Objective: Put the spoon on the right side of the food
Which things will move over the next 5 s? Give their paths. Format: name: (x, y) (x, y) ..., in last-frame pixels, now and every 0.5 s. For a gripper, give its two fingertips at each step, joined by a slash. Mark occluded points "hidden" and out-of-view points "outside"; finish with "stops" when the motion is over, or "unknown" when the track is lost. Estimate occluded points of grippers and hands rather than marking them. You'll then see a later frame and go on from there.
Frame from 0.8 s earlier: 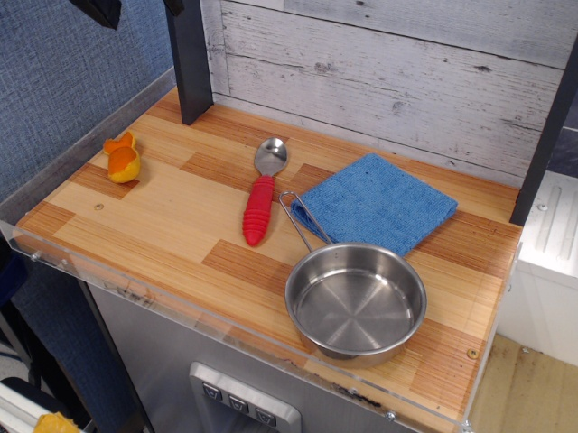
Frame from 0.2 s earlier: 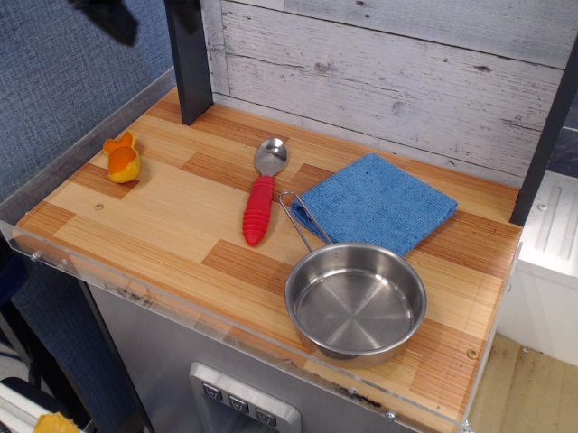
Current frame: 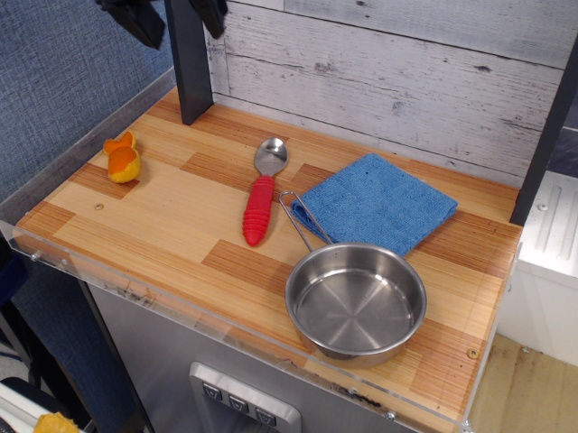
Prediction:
red-handled spoon: (264, 189) (264, 189) (264, 189) (264, 189) (264, 190) (265, 192) (273, 164) (262, 127) (216, 89) (196, 114) (189, 144)
black robot gripper: (156, 47)/(218, 37) (207, 111)/(264, 108) (230, 155)/(285, 157) (238, 182)/(291, 185) (247, 192)/(285, 196) (255, 193)/(280, 196) (263, 164)/(290, 168) (254, 127)/(280, 131) (204, 89)/(232, 93) (184, 114)/(211, 117) (177, 144)/(202, 146)

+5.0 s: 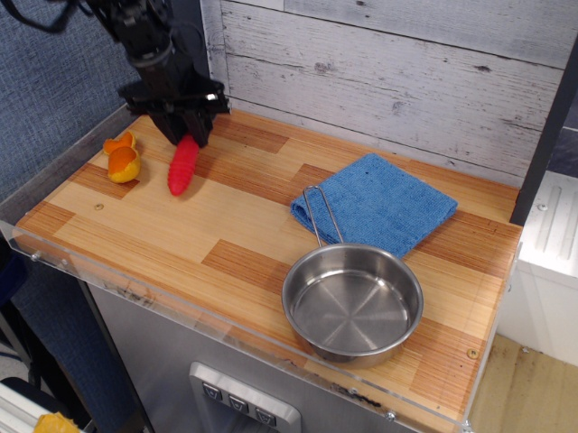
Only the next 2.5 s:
black robot gripper: (177, 144)/(202, 146) (179, 152)/(205, 154) (170, 152)/(212, 153) (161, 107)/(215, 105) (163, 65)/(219, 64) (167, 38)/(223, 38)

